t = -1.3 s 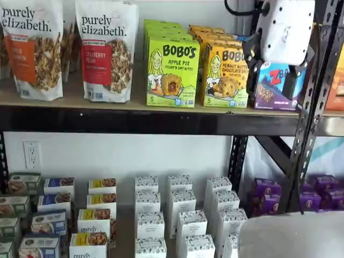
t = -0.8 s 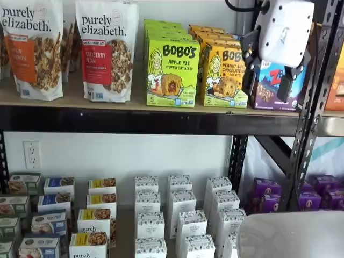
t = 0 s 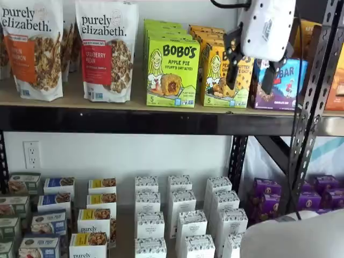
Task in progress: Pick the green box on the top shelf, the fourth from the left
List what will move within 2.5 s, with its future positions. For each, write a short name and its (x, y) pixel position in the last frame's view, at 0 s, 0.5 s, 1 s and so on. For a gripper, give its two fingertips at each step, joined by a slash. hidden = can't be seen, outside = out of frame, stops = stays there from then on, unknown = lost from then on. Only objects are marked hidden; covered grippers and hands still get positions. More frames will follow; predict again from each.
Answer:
white gripper with black fingers: (231, 89)/(267, 94) (211, 83)/(247, 86) (192, 77)/(227, 80) (178, 71)/(212, 74) (172, 66)/(205, 70) (169, 63)/(202, 68)

